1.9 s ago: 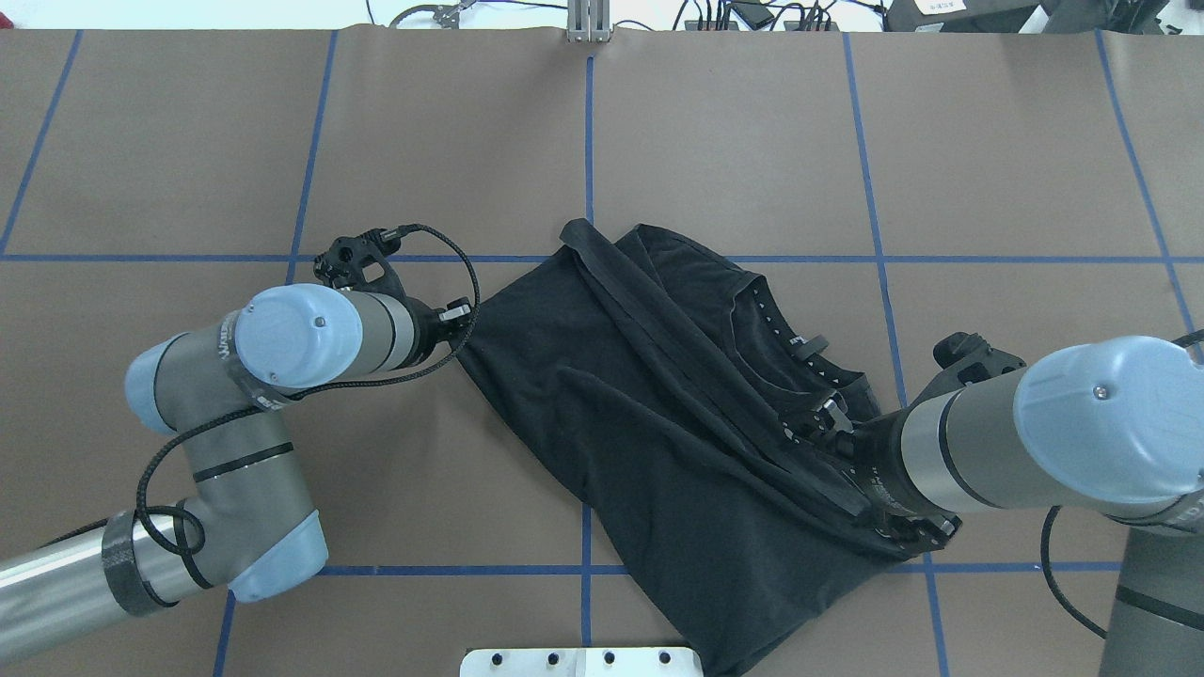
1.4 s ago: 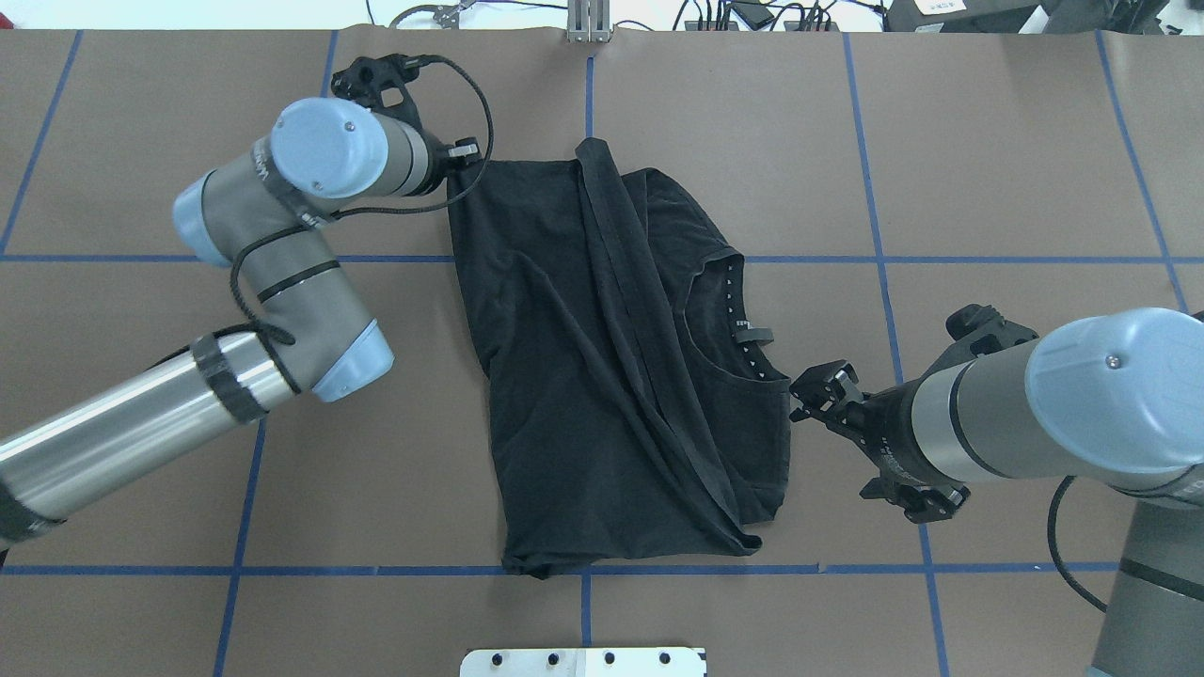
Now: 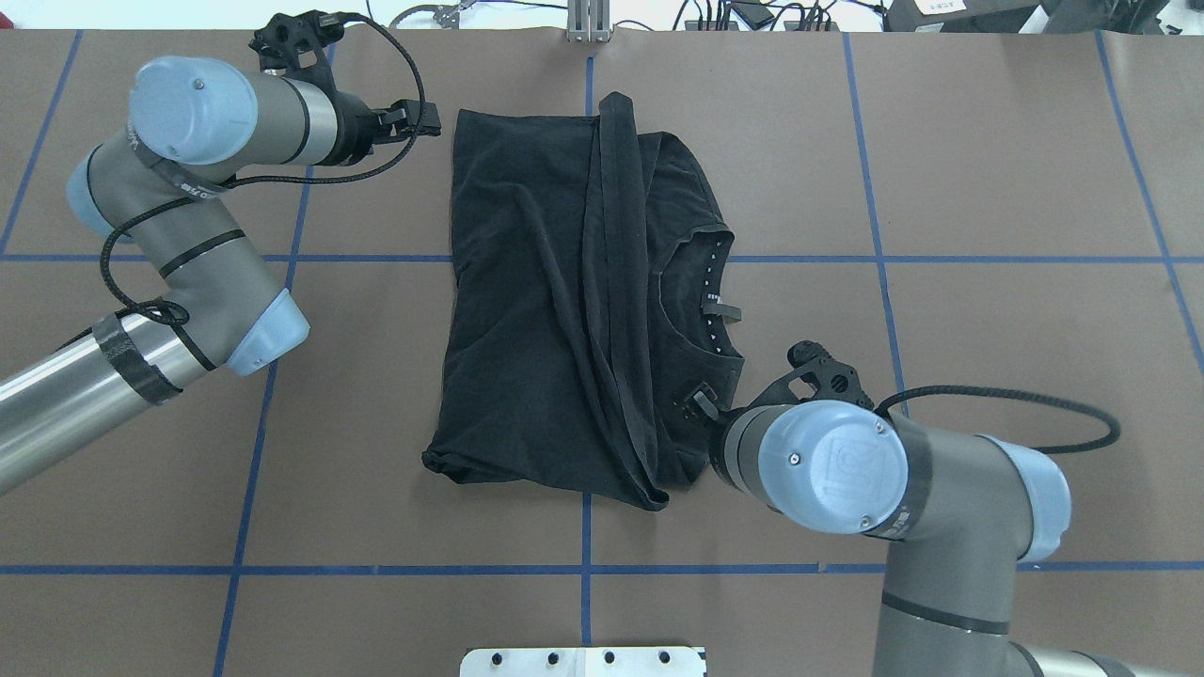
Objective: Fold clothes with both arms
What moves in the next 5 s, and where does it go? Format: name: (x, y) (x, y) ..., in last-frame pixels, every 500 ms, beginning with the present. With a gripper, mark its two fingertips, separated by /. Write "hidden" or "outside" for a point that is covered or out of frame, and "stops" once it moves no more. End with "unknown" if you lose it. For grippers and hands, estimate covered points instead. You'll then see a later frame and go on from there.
robot's left gripper: (375, 144)/(437, 127) (368, 147)/(431, 130) (366, 148)/(429, 130) (366, 149)/(429, 131) (367, 151)/(430, 131) (366, 152)/(429, 131) (369, 155)/(430, 129) (370, 167)/(430, 138) stops
robot's right gripper: (693, 413)/(748, 471) (662, 442)/(706, 504) (638, 431)/(676, 492) (640, 432)/(677, 491) (650, 444)/(672, 477) (662, 454)/(662, 454) (666, 445)/(666, 445) (683, 444)/(683, 444) (691, 448)/(701, 463) (682, 433)/(711, 478) (677, 439)/(709, 487)

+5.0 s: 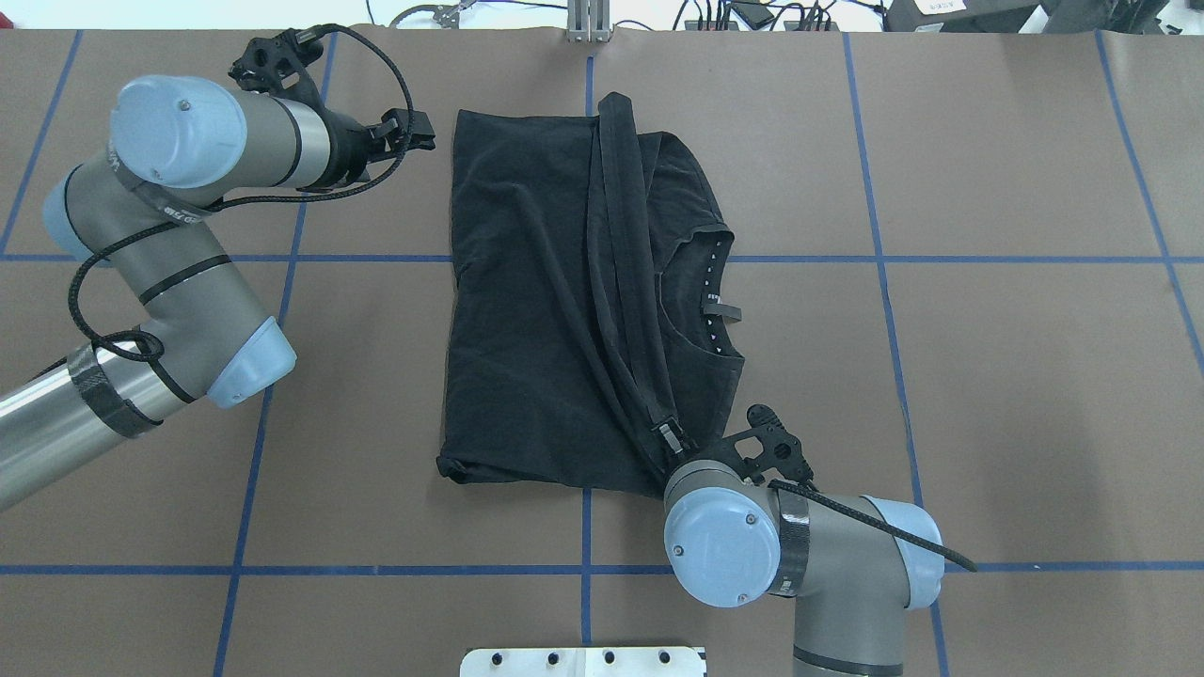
black t-shirt: (579, 305) (579, 305) (579, 305) (582, 306) (589, 312) (593, 316) (593, 316) (595, 332) (601, 340) (610, 332) (607, 320)
robot's left gripper: (370, 171)/(430, 142) (370, 171)/(430, 142) (369, 172)/(429, 142) (367, 189)/(426, 159) (402, 336)/(455, 303) (446, 476)/(490, 447) (464, 484)/(487, 469) (472, 495)/(475, 493) (476, 528)/(479, 526) (485, 428)/(489, 425) (475, 296)/(478, 293)
robot's right gripper: (677, 439)/(709, 487) (672, 436)/(701, 478) (683, 452)/(689, 461) (684, 453)/(685, 454) (705, 460)/(705, 461) (707, 464)/(708, 464) (707, 464)/(707, 465) (710, 465)/(711, 466) (758, 514)/(759, 514) (782, 431)/(782, 432) (720, 302)/(720, 302)

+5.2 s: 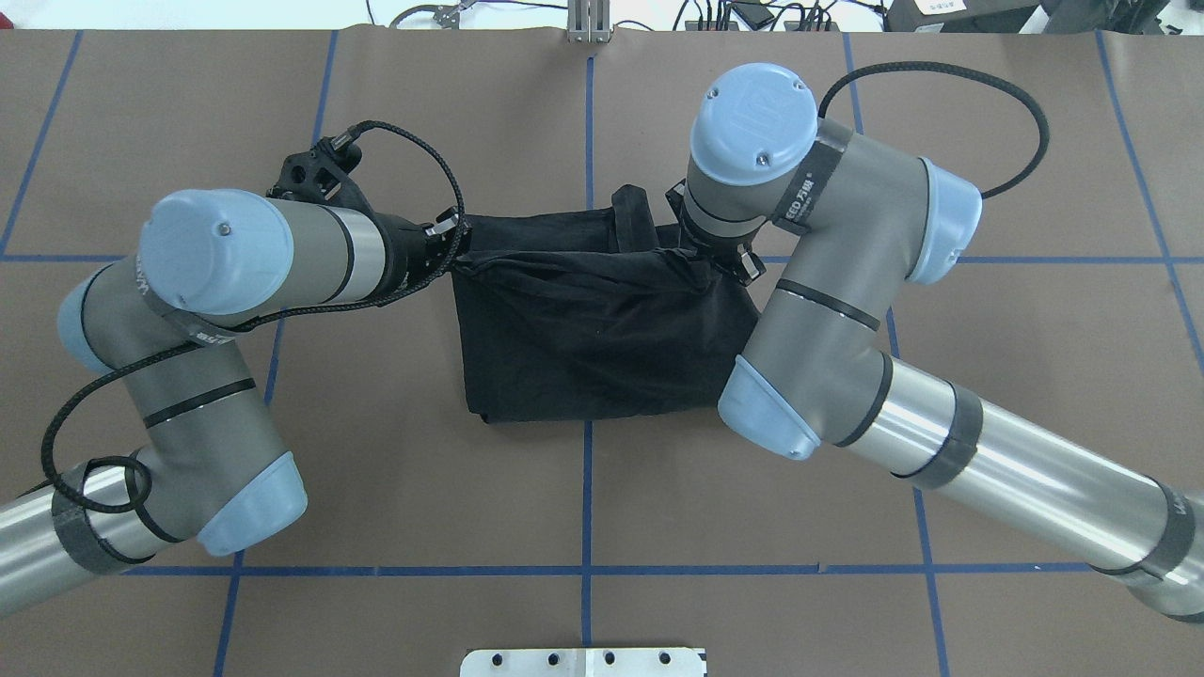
black t-shirt: (602, 312) (599, 296) (595, 281) (593, 269) stops
robot's left gripper: (461, 258)/(464, 255) (457, 201)/(460, 199) (441, 159)/(465, 141) (423, 130)/(476, 93) (328, 144)/(390, 132) (87, 148)/(153, 172) outside outside outside outside outside
robot's right gripper: (706, 256)/(706, 257) (685, 204)/(686, 205) (668, 143)/(683, 159) (654, 93)/(699, 138) (748, 111)/(808, 151) (927, 166)/(1004, 186) (1140, 215)/outside outside outside stops

